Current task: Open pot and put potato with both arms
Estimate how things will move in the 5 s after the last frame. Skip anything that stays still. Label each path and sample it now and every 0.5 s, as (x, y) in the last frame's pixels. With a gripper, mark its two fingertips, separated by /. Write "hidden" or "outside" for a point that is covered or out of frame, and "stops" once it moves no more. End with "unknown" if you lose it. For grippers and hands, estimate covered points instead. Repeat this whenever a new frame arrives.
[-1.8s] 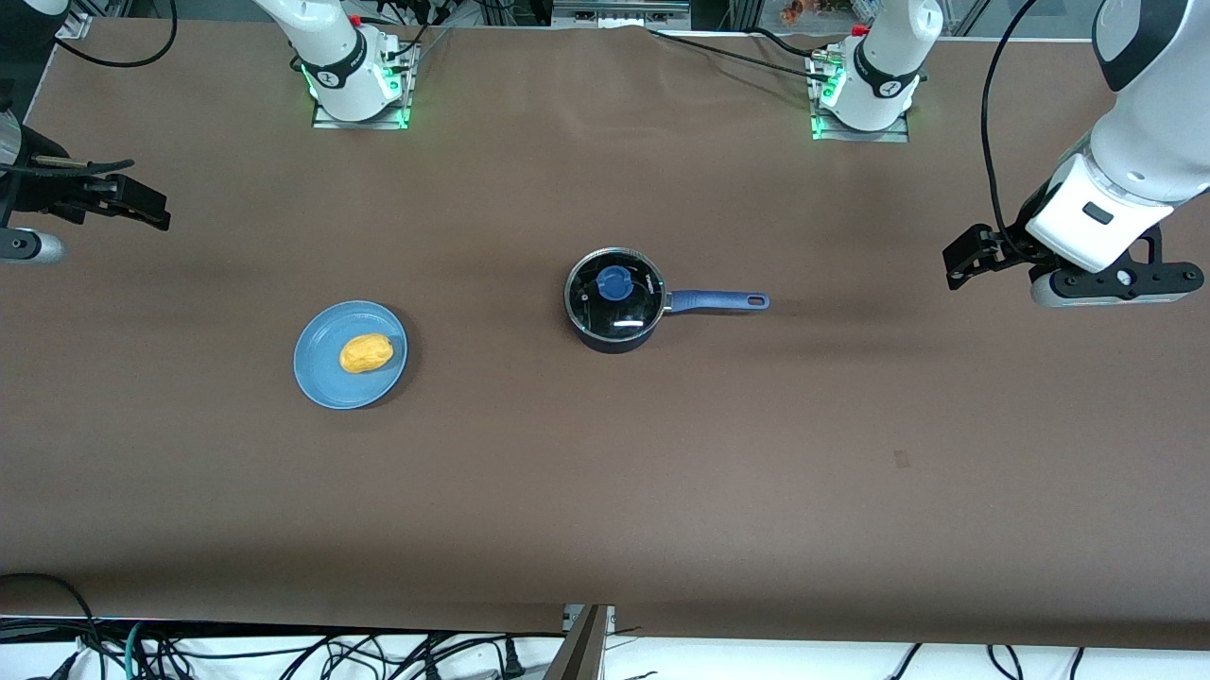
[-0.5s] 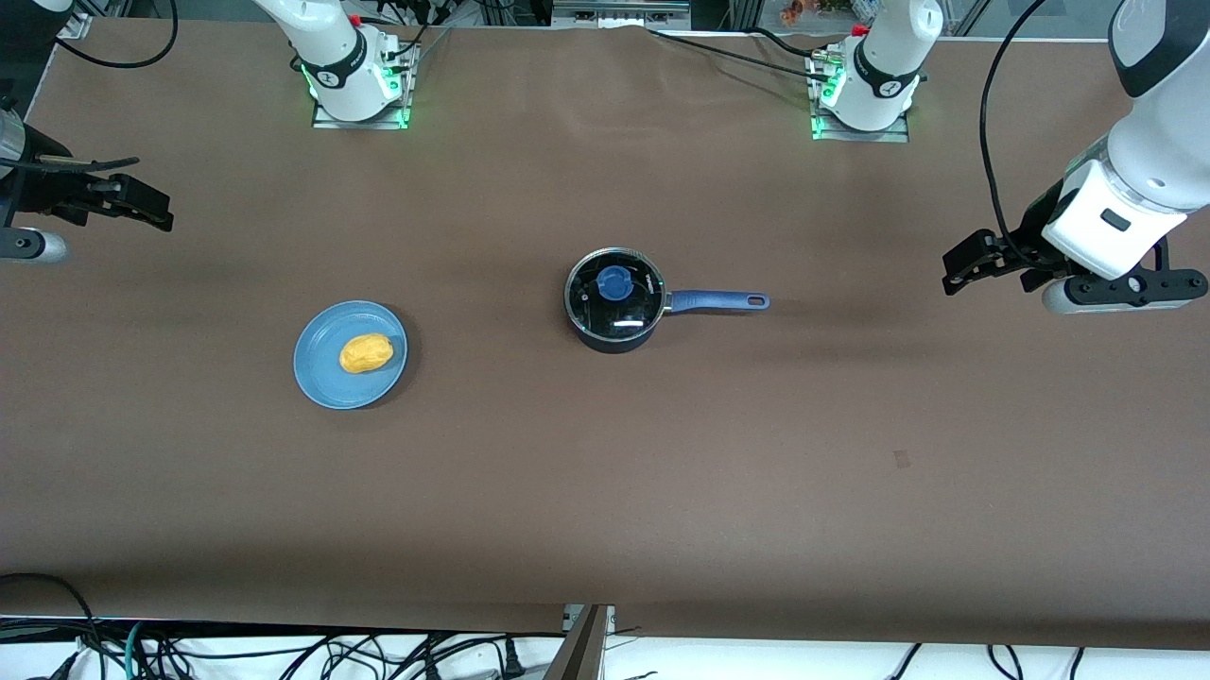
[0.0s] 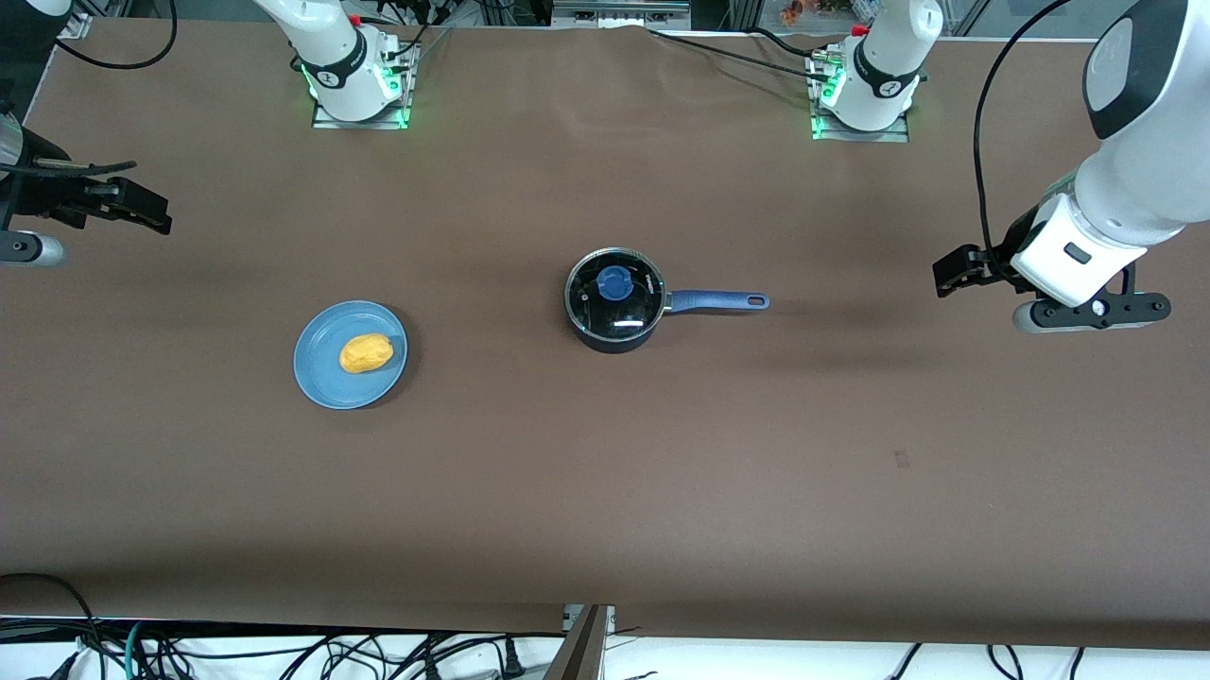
glass lid with blue knob: (614, 295) (614, 295) (614, 295) (614, 295) (614, 295) (614, 295) (614, 295) (616, 294) (644, 289) (760, 312) (869, 325)
robot's left gripper: (941, 290)/(1013, 285) (848, 270)/(914, 259) (652, 293)/(711, 280) (587, 281)/(641, 275) (591, 281)/(643, 275) (596, 281)/(637, 276) (598, 281)/(631, 277) (598, 280)/(631, 277) (626, 268)/(662, 265) (757, 301)/(795, 304) (869, 299)/(909, 303)
robot's right gripper: (89, 222)/(165, 227) (95, 237)/(171, 241) (130, 273)/(201, 273) (198, 341)/(260, 324) (247, 369)/(297, 333) (273, 372)/(307, 323) (309, 392)/(319, 339) (326, 387)/(327, 335) (340, 385)/(336, 335) (358, 382)/(352, 333) (369, 372)/(360, 324)

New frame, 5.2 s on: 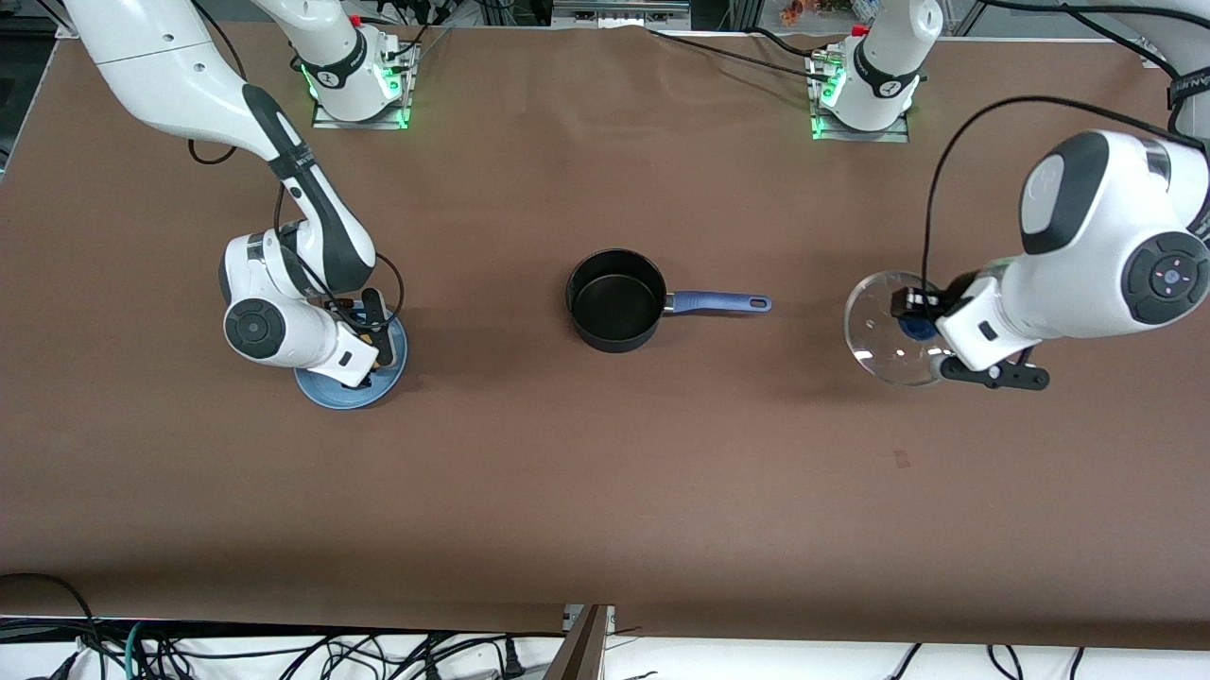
glass lid with blue knob: (902, 329) (915, 345) (891, 341) (878, 339) stops
yellow potato: hidden hidden hidden hidden hidden (591, 296) (615, 295) (616, 298) (615, 301) stops
robot's left gripper: (898, 311)/(937, 316) (928, 337)/(961, 344) (888, 321)/(918, 327) (869, 322)/(913, 332) (932, 309)/(990, 320) (1052, 231)/(1122, 238) (1083, 223)/(1164, 231) (1069, 234)/(1149, 242) (1052, 249)/(1129, 251) (1054, 252)/(1130, 254) (1068, 260)/(1146, 262)
robot's right gripper: (372, 372)/(362, 325) (372, 367)/(364, 337) (375, 379)/(370, 346) (453, 362)/(465, 327) (537, 318)/(564, 292) (579, 313)/(613, 298) (602, 301)/(635, 290) (600, 300)/(634, 293) (600, 298)/(633, 295) (594, 298)/(643, 294) (578, 308)/(631, 304)

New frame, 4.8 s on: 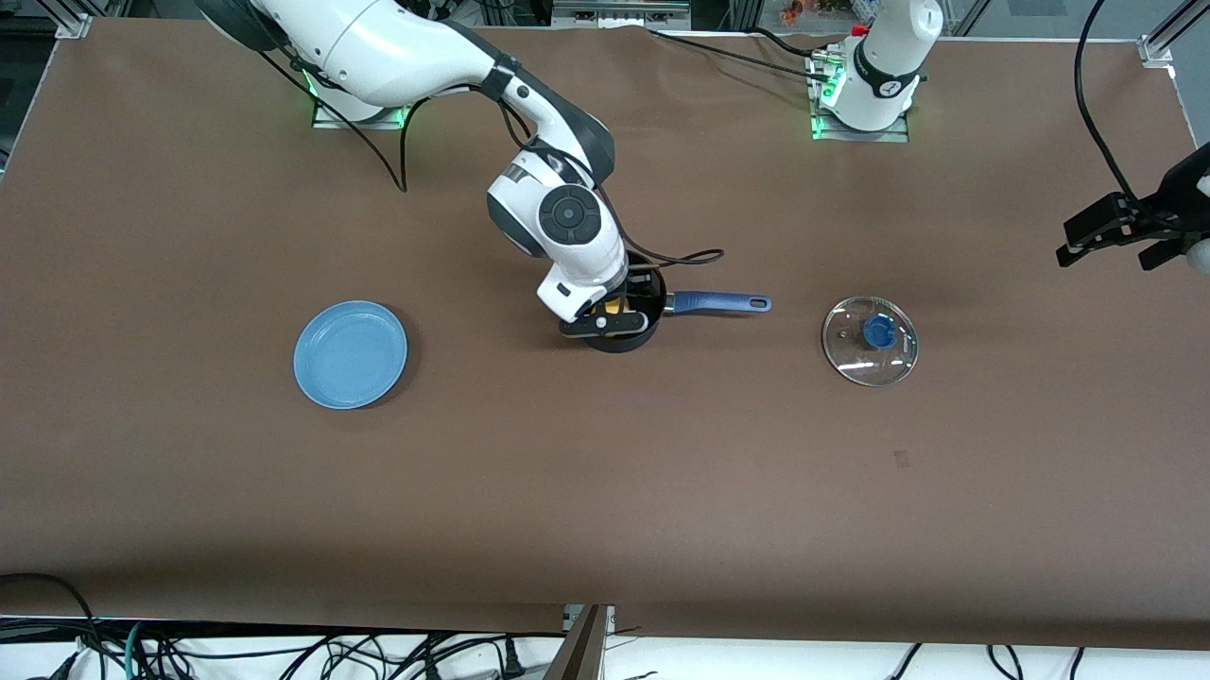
robot's right gripper: (592, 303)/(643, 299) (539, 317)/(597, 311) (372, 335)/(439, 326) (182, 302)/(264, 299) (104, 252)/(179, 257) (106, 233)/(180, 239) (97, 229)/(174, 232) (82, 232)/(160, 232) stops

